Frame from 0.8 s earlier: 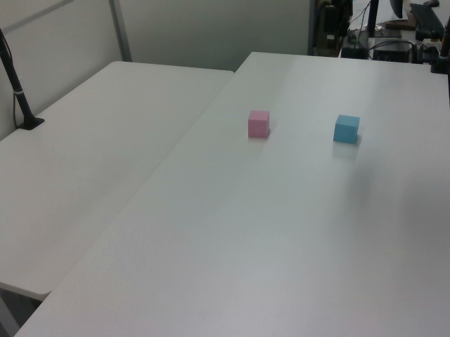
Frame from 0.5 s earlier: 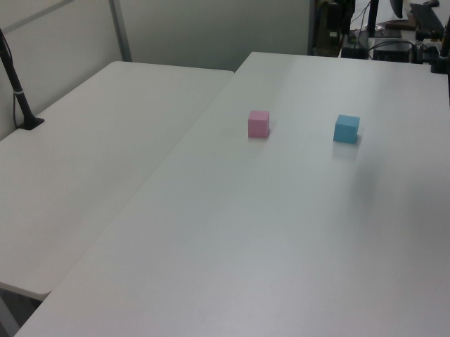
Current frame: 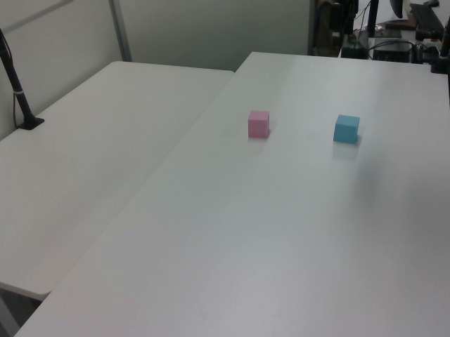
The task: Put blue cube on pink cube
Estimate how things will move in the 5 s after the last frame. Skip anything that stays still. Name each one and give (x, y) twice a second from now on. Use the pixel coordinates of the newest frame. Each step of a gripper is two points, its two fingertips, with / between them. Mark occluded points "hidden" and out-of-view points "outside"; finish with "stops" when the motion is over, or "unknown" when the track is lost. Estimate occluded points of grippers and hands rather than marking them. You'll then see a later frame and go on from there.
blue cube: (347, 129) (347, 129) (347, 129) (347, 129) (347, 129) (347, 130) (345, 127) (345, 100) (328, 76) (295, 80) (274, 89)
gripper: (349, 34)/(338, 46) (345, 50)/(336, 63) (347, 74)/(340, 89) (350, 97)/(344, 112) (355, 106)/(349, 123) (351, 117)/(346, 133) (349, 125)/(347, 136) (350, 95)/(348, 105) (337, 71)/(335, 80) (299, 78)/(296, 88) (277, 83)/(272, 93)

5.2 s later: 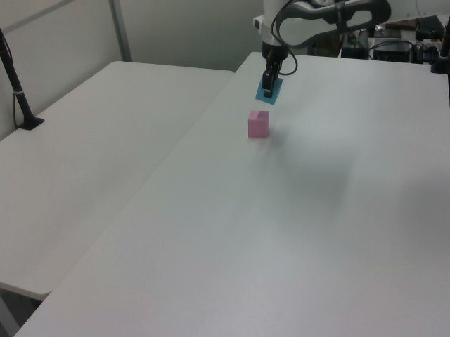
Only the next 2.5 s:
blue cube: (269, 91) (260, 103) stops
gripper: (273, 86)/(269, 96) (264, 99)/(259, 109) (264, 102)/(259, 113) (266, 99)/(257, 116) (289, 51)/(276, 64) (342, 44)/(330, 55)

